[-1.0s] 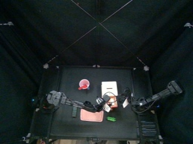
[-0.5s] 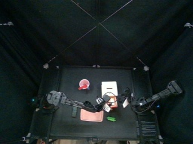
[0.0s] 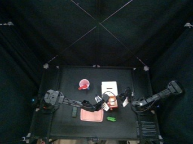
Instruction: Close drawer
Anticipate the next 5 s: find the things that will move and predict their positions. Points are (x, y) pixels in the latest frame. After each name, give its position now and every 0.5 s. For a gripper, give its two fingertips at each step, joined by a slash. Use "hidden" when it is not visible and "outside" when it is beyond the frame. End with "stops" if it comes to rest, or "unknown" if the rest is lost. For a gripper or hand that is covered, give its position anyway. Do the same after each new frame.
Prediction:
red wooden drawer: (111, 102) (111, 102) (111, 102) (111, 102) (111, 102) (111, 102) (111, 102) (111, 102) (110, 102) (110, 100) (109, 95)
robot's left gripper: (108, 98)/(110, 101) (107, 97)/(109, 99) (107, 96)/(109, 98) (107, 84)/(108, 86) (108, 79)/(110, 80) (108, 78)/(109, 80) (107, 80)/(109, 81) stops
robot's right gripper: (117, 97)/(119, 95) (117, 95)/(118, 94) (117, 95)/(118, 94) (116, 103)/(117, 101) (116, 107)/(116, 105) (114, 109)/(114, 107) (113, 111)/(113, 109) (111, 110)/(111, 108) (109, 111)/(109, 109) (108, 107)/(108, 105) (107, 100)/(108, 98)

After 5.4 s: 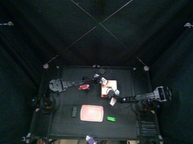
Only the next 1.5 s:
robot's left gripper: (108, 79)/(109, 80) (108, 78)/(109, 80) (108, 78)/(109, 79) (109, 74)/(110, 75)

